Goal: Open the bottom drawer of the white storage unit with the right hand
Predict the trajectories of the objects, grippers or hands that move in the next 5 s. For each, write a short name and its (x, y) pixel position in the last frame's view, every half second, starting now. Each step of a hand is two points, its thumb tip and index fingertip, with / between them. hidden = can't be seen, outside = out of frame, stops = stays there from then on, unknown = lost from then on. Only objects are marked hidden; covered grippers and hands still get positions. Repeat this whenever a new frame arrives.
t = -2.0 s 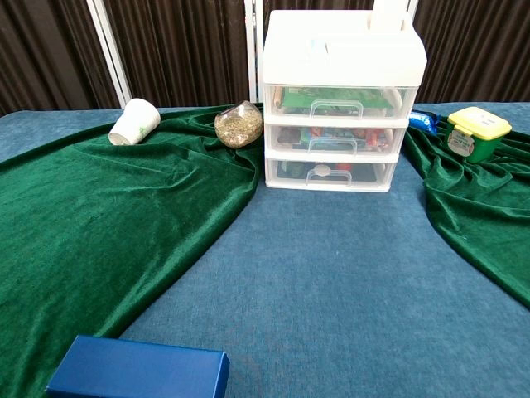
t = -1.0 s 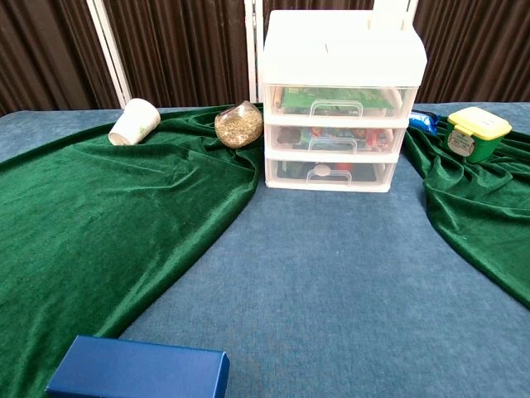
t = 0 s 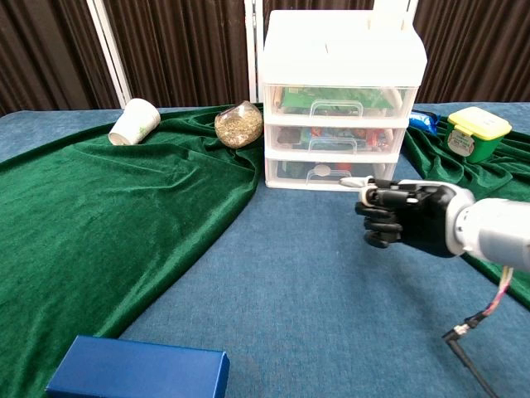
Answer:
right robot hand: (367, 186)/(340, 181) (340, 189)/(323, 186) (329, 183)/(315, 178) (324, 182)/(314, 178) (321, 178)/(306, 178) (325, 179)/(303, 180) (335, 182)/(307, 181) (341, 181)/(313, 173) (339, 192)/(317, 177) (324, 199)/(310, 189) (317, 194)/(306, 190)

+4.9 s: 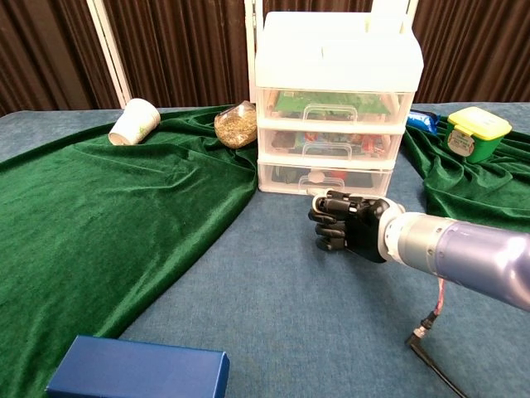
white storage unit: (333, 101) (332, 101) (329, 100) (328, 102) (332, 104) (343, 105) (349, 107) stops
clear plastic drawer: (324, 174) (323, 174) (320, 173) (318, 178) (323, 182) (336, 183) (344, 187) stops
right robot hand: (318, 196)/(307, 191) (312, 188)/(302, 185) (309, 185)/(296, 182) (310, 192)/(295, 189) (317, 199)/(303, 193) (331, 206)/(322, 194) (339, 212)/(334, 197) (346, 213)/(338, 199) (364, 206)/(354, 193) (399, 188)/(393, 168) (452, 177)/(442, 146)

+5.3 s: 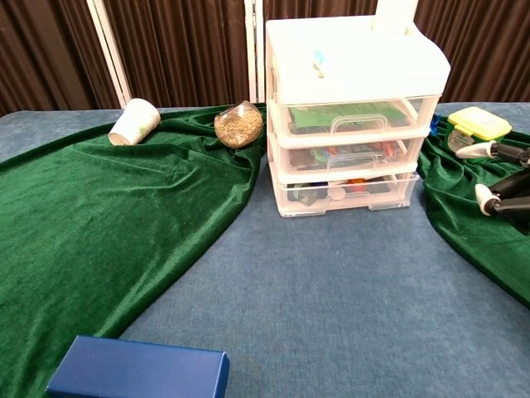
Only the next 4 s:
clear plastic drawer: (345, 190) (345, 190) (345, 190) (345, 190) (346, 192) (351, 200) (360, 211) (366, 219) (366, 219)
right robot hand: (479, 186)/(456, 154) (463, 193)/(436, 167) (432, 198)/(406, 174) (413, 200)/(389, 176) (402, 205)/(379, 185) (405, 212)/(383, 201) (422, 221)/(400, 215) (443, 224)/(417, 205) (450, 219)/(421, 179)

